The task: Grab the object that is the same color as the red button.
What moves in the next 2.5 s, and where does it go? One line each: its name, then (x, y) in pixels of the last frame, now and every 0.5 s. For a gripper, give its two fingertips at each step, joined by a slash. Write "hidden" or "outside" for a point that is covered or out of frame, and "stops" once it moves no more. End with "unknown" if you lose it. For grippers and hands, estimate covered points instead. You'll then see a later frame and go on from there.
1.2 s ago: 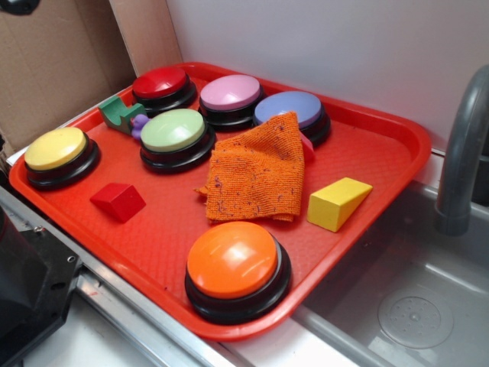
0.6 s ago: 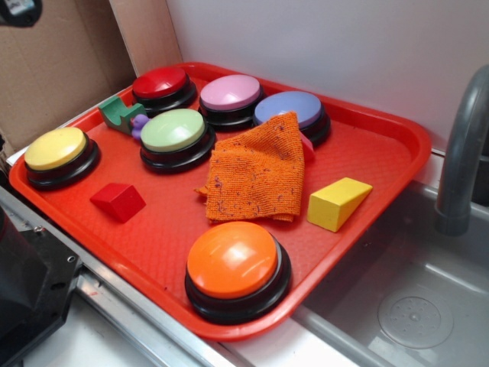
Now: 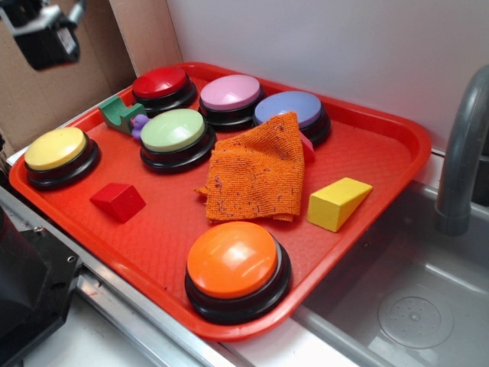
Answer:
red block: (118, 202) (119, 202) (124, 201) (129, 200) (123, 193) (115, 184)
robot's right gripper: outside/(57, 62) (34, 155)/(103, 137) (87, 185)/(147, 167) (109, 219)/(165, 196) (114, 218)/(162, 197) (109, 208)/(152, 191)

